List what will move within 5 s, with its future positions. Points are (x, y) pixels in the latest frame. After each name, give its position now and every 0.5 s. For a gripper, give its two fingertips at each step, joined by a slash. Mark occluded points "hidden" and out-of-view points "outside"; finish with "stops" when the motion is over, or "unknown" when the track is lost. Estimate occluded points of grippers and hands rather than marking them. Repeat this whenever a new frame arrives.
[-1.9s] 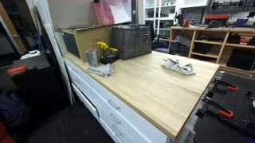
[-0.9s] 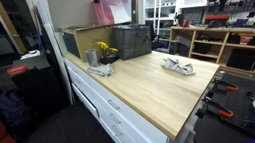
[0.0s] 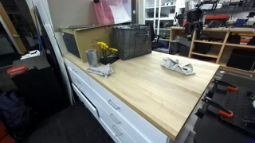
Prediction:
patterned white towel: (178, 66) (178, 66) (178, 66) (178, 66) (178, 66) (178, 66) (178, 66) (178, 67) (178, 67) (177, 66) (172, 68)
gripper: (197, 39)/(190, 41) (194, 43)/(188, 45) (188, 47)/(180, 48) (182, 57)/(173, 58) (179, 61)/(173, 62) (175, 60)/(171, 60) (179, 61)/(173, 63) (178, 64)/(177, 65) (175, 62)/(175, 62) (164, 55)/(164, 55) (151, 59)/(150, 59)

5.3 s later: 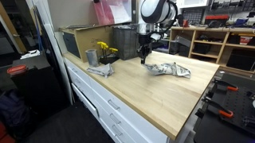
patterned white towel: (168, 70) (160, 75) (154, 80) (152, 84) stops
gripper: (143, 64)/(143, 64) (130, 70)/(130, 70) (127, 72)/(125, 74) (153, 69)/(148, 73) (173, 66)/(167, 69) (179, 65)/(174, 68) (182, 70)/(178, 73) (185, 74)/(182, 76) (187, 75)/(187, 75) (189, 73)/(187, 73) (194, 73)/(188, 74)

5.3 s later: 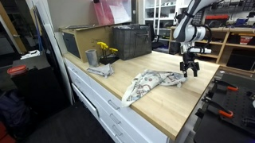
patterned white towel: (153, 83) (153, 83) (153, 83) (162, 79) (169, 75) (173, 73) stops
gripper: (195, 77)/(186, 77) (189, 78)/(185, 78) (187, 77)/(187, 77) (187, 64)/(187, 64) (192, 54)/(192, 54) (193, 51)/(189, 54) (185, 59)/(176, 62) (173, 60)/(164, 61) (167, 64)/(158, 65) (164, 70)/(156, 72) (160, 72)/(155, 74)

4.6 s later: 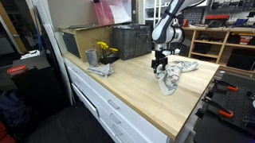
patterned white towel: (173, 74) (173, 74) (170, 74) (168, 75) (156, 77) (149, 79) stops
gripper: (163, 71)/(156, 73) (160, 72)/(155, 74) (157, 73)/(156, 73) (145, 71)/(144, 71) (131, 67)/(130, 67) (127, 68)/(122, 68) (139, 66)/(130, 66) (164, 66)/(155, 66) (178, 68)/(168, 69) (179, 73)/(171, 73) (175, 73)/(172, 73)

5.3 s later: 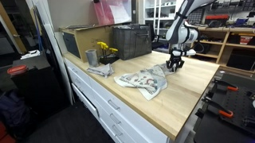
patterned white towel: (148, 79) (158, 78) (174, 75) (174, 75) (174, 75) (174, 75) (174, 75) (174, 75) (173, 76) (170, 82) (168, 86)
gripper: (175, 72)/(173, 72) (189, 64)/(187, 64) (202, 53)/(200, 54) (197, 55)/(190, 59) (183, 60)/(175, 65) (173, 68)/(165, 72) (169, 77)/(161, 82) (167, 84)/(160, 89) (163, 88)/(160, 90) (157, 94)/(155, 95) (157, 88)/(152, 90)

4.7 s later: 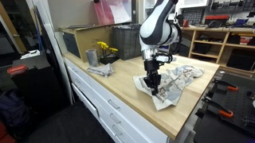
patterned white towel: (169, 84) (167, 86) (167, 87) (167, 87) (167, 86) (165, 85) (159, 85) (155, 85) stops
gripper: (156, 94)/(154, 95) (157, 84)/(151, 86) (152, 74)/(144, 76) (146, 76)/(138, 80) (144, 80)/(139, 84) (137, 79)/(136, 80) (127, 77)/(127, 78) (125, 75)/(121, 78) (138, 67)/(130, 70) (162, 66)/(152, 67) (180, 69)/(169, 68)

